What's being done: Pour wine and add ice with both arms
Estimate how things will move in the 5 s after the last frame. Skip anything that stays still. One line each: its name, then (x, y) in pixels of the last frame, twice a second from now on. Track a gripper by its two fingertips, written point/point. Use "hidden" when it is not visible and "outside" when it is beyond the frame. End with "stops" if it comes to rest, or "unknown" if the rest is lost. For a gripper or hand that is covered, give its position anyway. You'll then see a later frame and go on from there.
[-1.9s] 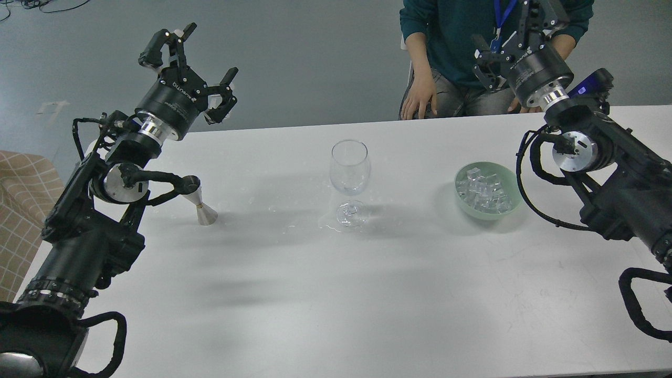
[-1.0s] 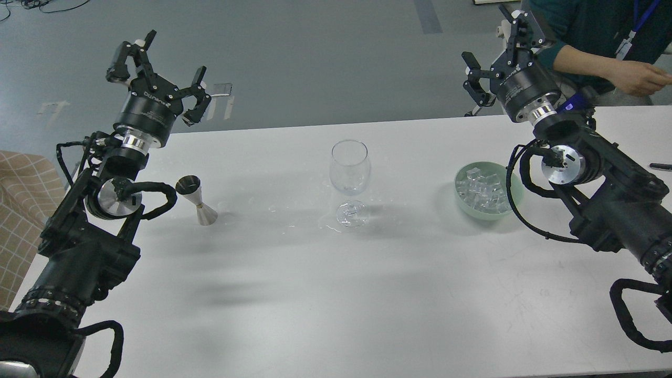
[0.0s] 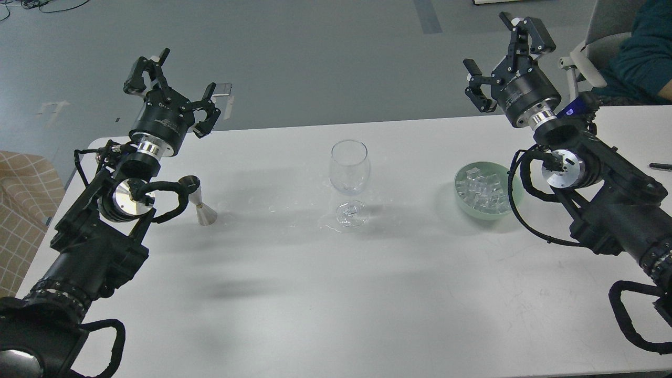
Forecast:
robot's left gripper: (167, 52)/(210, 83) (169, 47)/(214, 79) (176, 44)/(220, 76) (170, 39)/(213, 74) (163, 33)/(205, 69) (163, 31)/(205, 67) (163, 30)/(206, 66) (126, 38)/(174, 77) (118, 138)/(168, 171) (163, 208)/(208, 227) (169, 200)/(212, 210)
robot's right gripper: (501, 19)/(467, 61) (488, 21)/(455, 63) (487, 22)/(455, 64) (485, 22)/(453, 64) (488, 18)/(455, 61) (488, 20)/(455, 62) (488, 19)/(455, 62) (490, 19)/(457, 61) (490, 20)/(457, 62) (490, 25)/(460, 68) (487, 29)/(458, 71)

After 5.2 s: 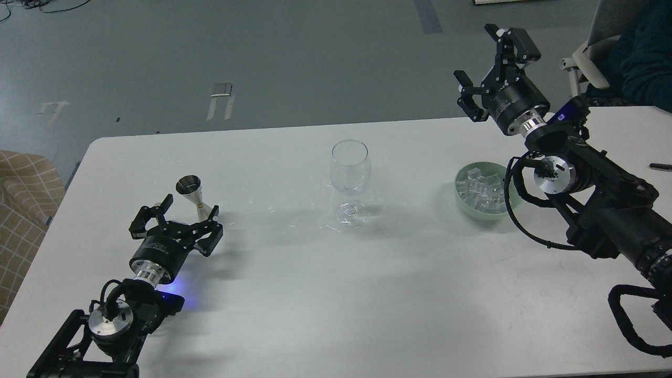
steel jigger: (197, 200) (198, 199) (199, 199) (202, 192) (203, 162) (227, 138) (264, 121) (293, 111) (310, 116) (330, 128) (325, 130)
robot's left gripper: (172, 197)/(215, 207) (180, 194)/(217, 202) (191, 193)/(214, 198) (203, 194)/(203, 194) (204, 169)/(204, 169) (233, 141)/(233, 141) (276, 122)/(276, 122) (301, 114)/(301, 114) (316, 116)/(316, 116) (335, 125)/(335, 125) (326, 127)/(326, 127)
robot's right gripper: (486, 30)/(458, 72) (486, 31)/(458, 73) (487, 33)/(458, 75) (486, 34)/(458, 75) (487, 33)/(458, 75) (483, 37)/(456, 79) (483, 40)/(456, 81) (485, 40)/(458, 81) (483, 41)/(456, 83) stops

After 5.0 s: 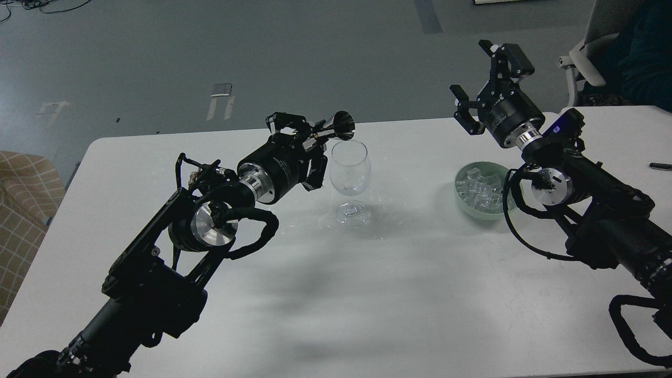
steel jigger: (324, 130) (318, 128) (313, 122) (309, 117) (310, 119) (301, 115) (267, 111) (214, 136) (212, 170) (212, 182) (213, 193)
robot's left gripper: (325, 127)/(325, 127) (318, 124)/(318, 124) (311, 117)/(311, 117) (306, 109)/(306, 109) (311, 112)/(311, 112) (307, 108)/(307, 108) (263, 88)/(263, 88) (212, 134)/(216, 136) (211, 172)/(217, 174) (207, 176)/(219, 180) (204, 182)/(221, 188)
robot's right gripper: (481, 46)/(454, 87) (479, 48)/(452, 88) (479, 49)/(452, 89) (479, 49)/(453, 89) (480, 49)/(453, 89) (479, 52)/(453, 93) (480, 53)/(454, 93) (477, 56)/(451, 96) (479, 59)/(454, 98) stops

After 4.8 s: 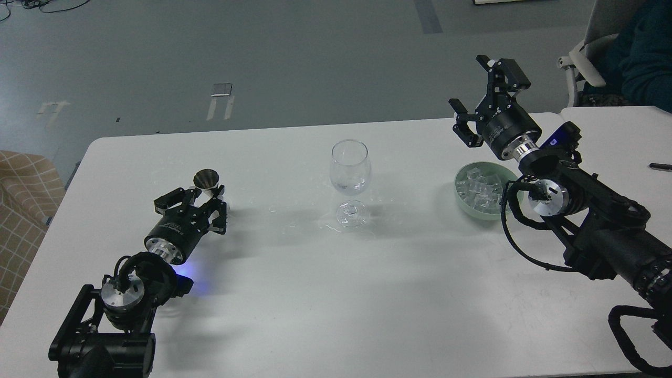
robot's left gripper: (204, 181)/(221, 187) (194, 182)/(230, 194) (193, 184)/(232, 201) (162, 206)/(201, 227) (57, 116)/(103, 151) (60, 27)/(102, 71) (142, 36)/(166, 78) (166, 35)/(190, 77) (169, 38)/(192, 80) (173, 40)/(197, 82) (175, 41)/(199, 82)
robot's right gripper: (478, 61)/(453, 100) (479, 61)/(453, 100) (480, 60)/(454, 100) (483, 58)/(457, 98) (510, 33)/(486, 77) (493, 19)/(481, 64) (489, 58)/(505, 83) (507, 152)/(538, 149) (485, 180)/(510, 175) (467, 189)/(492, 185) (470, 190)/(491, 186)

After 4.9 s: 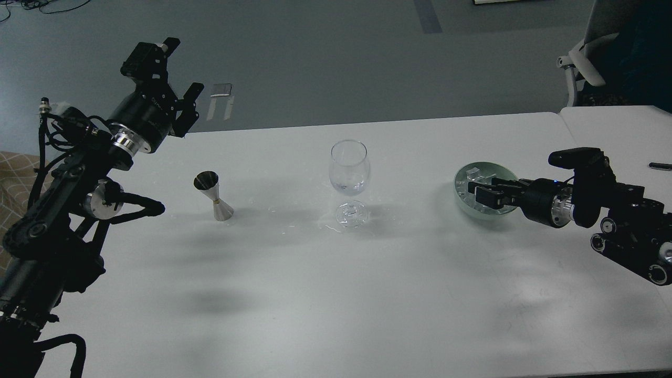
clear ice cube: (476, 192) (477, 193) (477, 194) (479, 193) (503, 134) (480, 77) (402, 97) (368, 126) (355, 142) (349, 166) (350, 183)
robot's left gripper: (174, 41)/(198, 82) (177, 40)/(200, 81) (177, 42)/(200, 83) (176, 43)/(200, 84) (177, 42)/(201, 83) (183, 39)/(206, 80) (183, 38)/(206, 80) (190, 41)/(213, 82) stops
robot's right gripper: (470, 190)/(491, 186) (472, 190)/(493, 187) (471, 194)/(486, 191) (476, 190)/(481, 189) (511, 146)/(516, 145) (489, 64)/(495, 62) (378, 92)/(384, 87) (367, 125)/(373, 121) (353, 143)/(360, 138) (340, 148)/(355, 137) (331, 74)/(368, 69)

